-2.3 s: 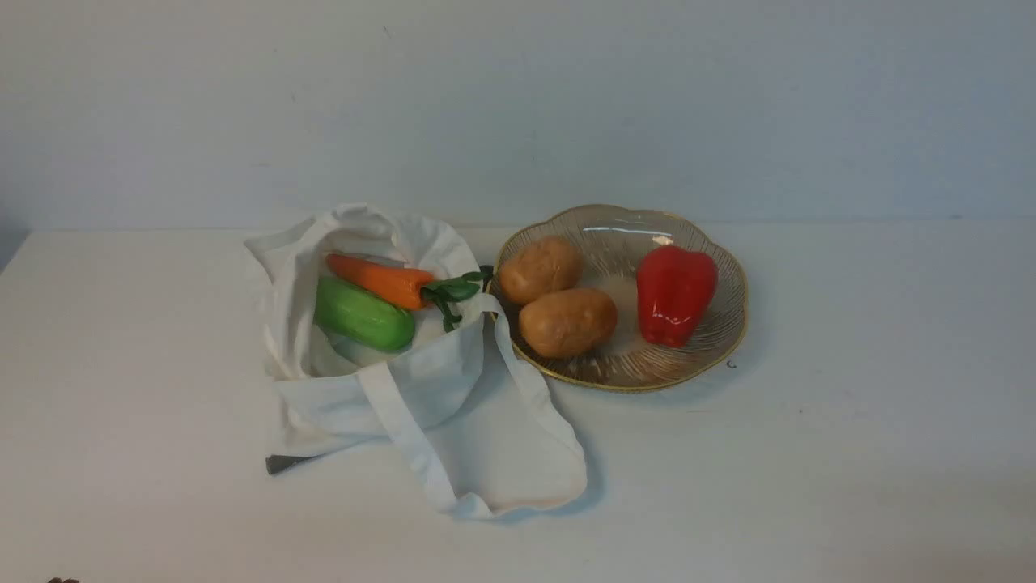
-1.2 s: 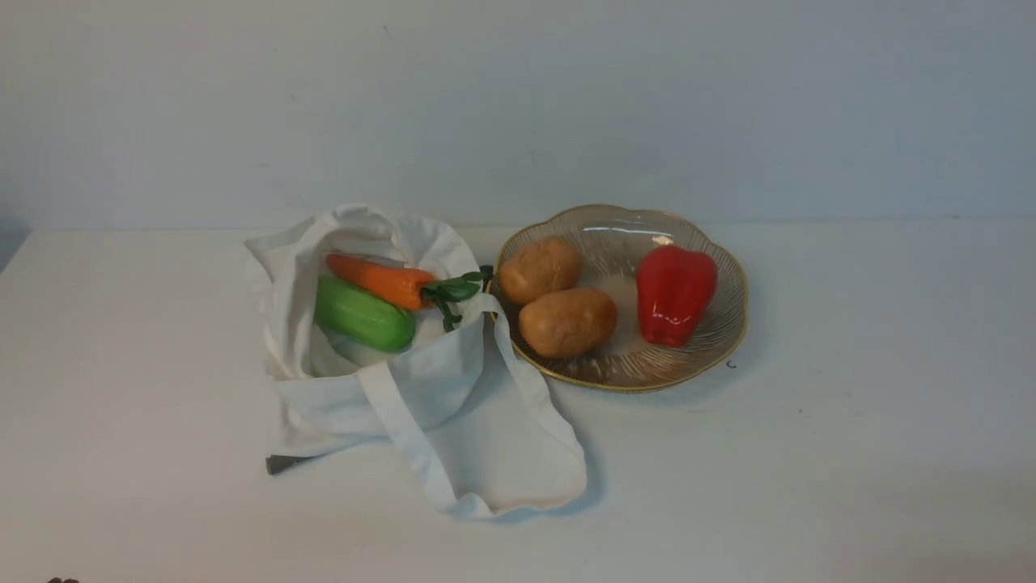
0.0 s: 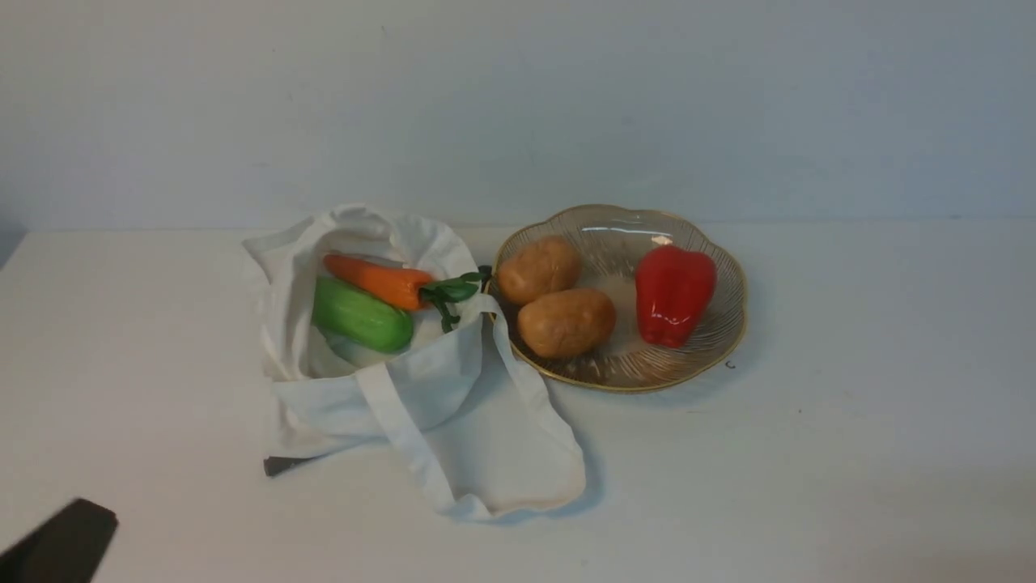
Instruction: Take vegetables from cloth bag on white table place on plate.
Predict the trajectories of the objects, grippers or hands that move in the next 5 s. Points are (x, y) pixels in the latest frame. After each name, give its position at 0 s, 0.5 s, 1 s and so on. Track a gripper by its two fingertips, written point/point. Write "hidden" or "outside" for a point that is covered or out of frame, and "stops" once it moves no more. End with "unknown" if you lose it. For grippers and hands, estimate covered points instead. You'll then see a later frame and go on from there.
green cucumber: (359, 314) hidden (359, 314) (359, 314) (362, 313) (361, 311) (349, 293) (427, 222) (604, 271) (627, 279) (613, 267)
robot's left gripper: (89, 500)/(89, 500) (307, 415)/(307, 415) (492, 344)/(492, 344) (393, 305)/(393, 305) (373, 312)/(402, 291) (372, 313)/(405, 286) (363, 295)/(402, 276) (396, 214)/(443, 195) (628, 336)/(677, 337) (624, 276)/(670, 277) (619, 240)/(690, 241)

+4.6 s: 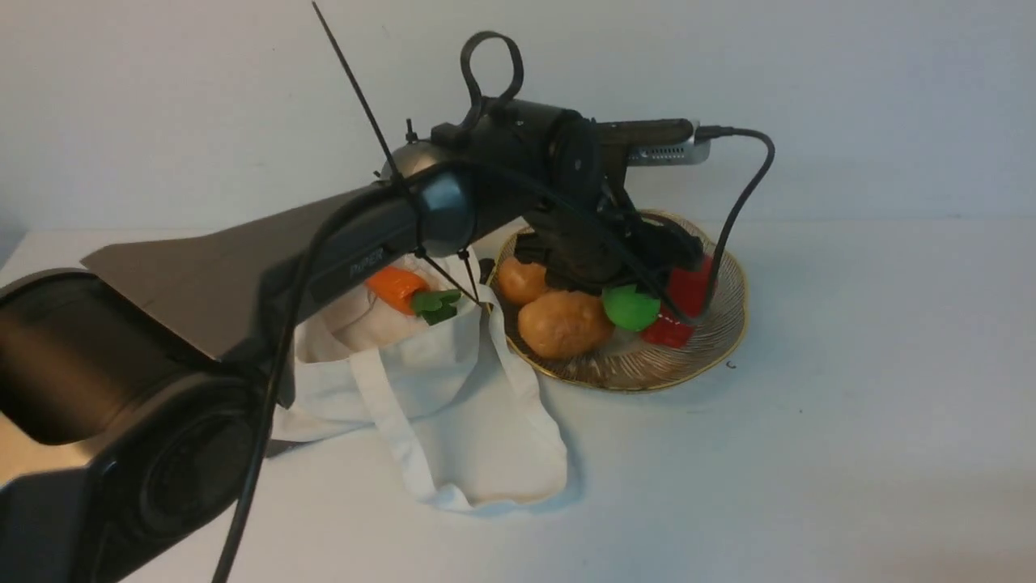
robot's left gripper: (622, 275)/(676, 276) (625, 190)/(686, 193) (435, 37)/(435, 37) (246, 481)/(246, 481) (216, 446)/(216, 446) (212, 443)/(212, 443) (186, 457)/(186, 457) (69, 482)/(69, 482) (61, 550)/(61, 550) outside outside

